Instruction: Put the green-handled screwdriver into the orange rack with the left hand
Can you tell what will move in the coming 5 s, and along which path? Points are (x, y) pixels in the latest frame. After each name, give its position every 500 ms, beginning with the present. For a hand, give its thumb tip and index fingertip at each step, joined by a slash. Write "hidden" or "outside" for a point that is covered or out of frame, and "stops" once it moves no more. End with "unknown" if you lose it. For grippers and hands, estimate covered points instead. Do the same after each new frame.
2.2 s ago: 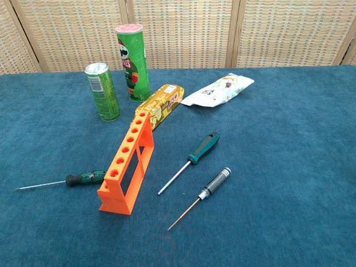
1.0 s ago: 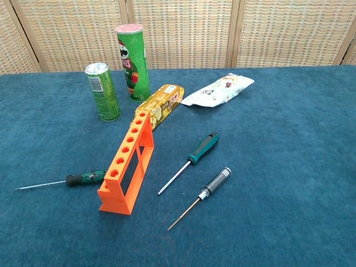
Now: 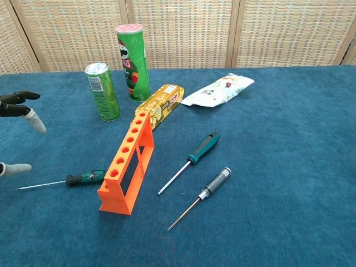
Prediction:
green and black screwdriver with thin shaft: (72, 180) (72, 180) (72, 180) (72, 180) (75, 177) (79, 153) (83, 111) (93, 72) (112, 50) (131, 46) (148, 55)
five-fingered robot hand: (31, 167)/(44, 132) (61, 170)/(70, 143) (78, 178)/(85, 154) (85, 182)/(92, 162) (88, 182)/(92, 167) (91, 159)/(91, 143) (95, 116)/(89, 97) (103, 74)/(93, 54) (121, 49)/(110, 29) (140, 44)/(128, 27) (157, 53)/(146, 36)

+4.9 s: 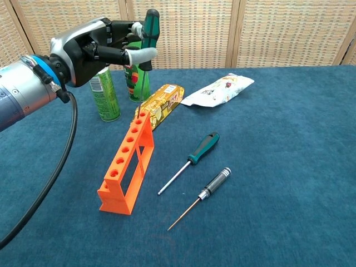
green and black screwdriver with thin shaft: (147, 53) (148, 60) (147, 73) (142, 97) (136, 112) (131, 112) (129, 112) (125, 113) stops
five-fingered robot hand: (156, 52)/(146, 35) (157, 57)/(147, 40) (156, 70)/(147, 53) (150, 95)/(141, 75) (142, 112)/(134, 93) (136, 112)/(134, 101) (137, 110)/(136, 99) (139, 105)/(140, 93) (136, 95)/(139, 78) (114, 84)/(121, 55) (101, 92)/(108, 62)

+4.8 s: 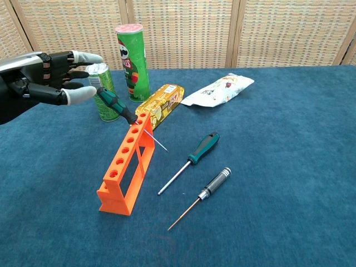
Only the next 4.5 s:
green and black screwdriver with thin shaft: (125, 112) (125, 112) (126, 112) (129, 112) (131, 112) (134, 112) stops
five-fingered robot hand: (96, 90)/(102, 60) (109, 95)/(115, 66) (130, 92)/(135, 62) (142, 88)/(147, 59) (152, 84)/(156, 54) (161, 83)/(164, 54) (166, 84)/(169, 55) (140, 71)/(145, 39) (71, 84)/(83, 45) outside

